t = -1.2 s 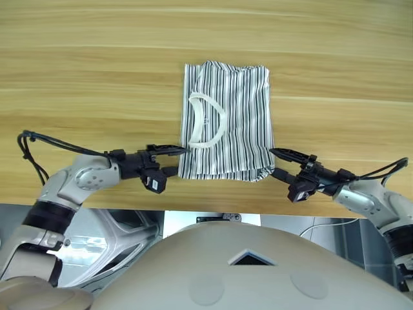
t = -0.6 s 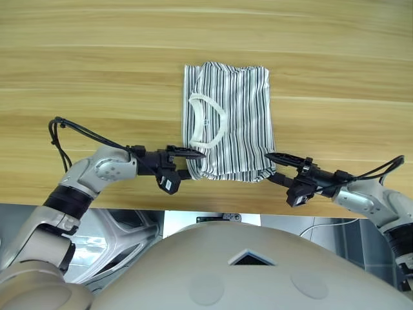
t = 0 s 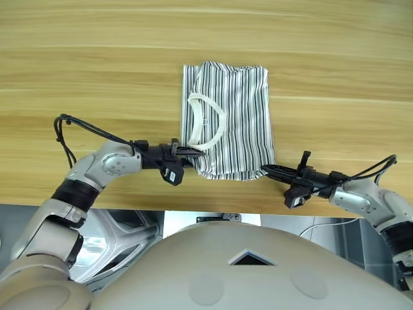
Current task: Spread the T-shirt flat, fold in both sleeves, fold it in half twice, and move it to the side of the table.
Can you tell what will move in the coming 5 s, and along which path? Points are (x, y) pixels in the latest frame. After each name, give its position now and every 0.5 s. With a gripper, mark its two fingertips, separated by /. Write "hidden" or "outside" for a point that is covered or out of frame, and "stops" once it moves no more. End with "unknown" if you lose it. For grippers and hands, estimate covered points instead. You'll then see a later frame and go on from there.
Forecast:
black and white striped T-shirt: (227, 122) (218, 129) (212, 147) (205, 133) (199, 115) (193, 108) (192, 105) (230, 88) (304, 68) (348, 80) (391, 92)
left gripper: (206, 154)/(204, 156) (201, 167)/(199, 169) (191, 176)/(190, 179) (183, 138)/(185, 142) (168, 110)/(172, 114) (144, 103)/(154, 104) (113, 96)/(134, 90) (104, 84)/(126, 73) (93, 82)/(116, 68) (70, 80)/(101, 63) (47, 78)/(85, 59)
right gripper: (261, 167)/(261, 170) (255, 173)/(256, 176) (267, 163)/(267, 166) (242, 128)/(241, 132) (241, 92)/(237, 96) (240, 63)/(232, 71) (233, 53)/(218, 68) (253, 68)/(242, 78) (316, 59)/(307, 63) outside outside

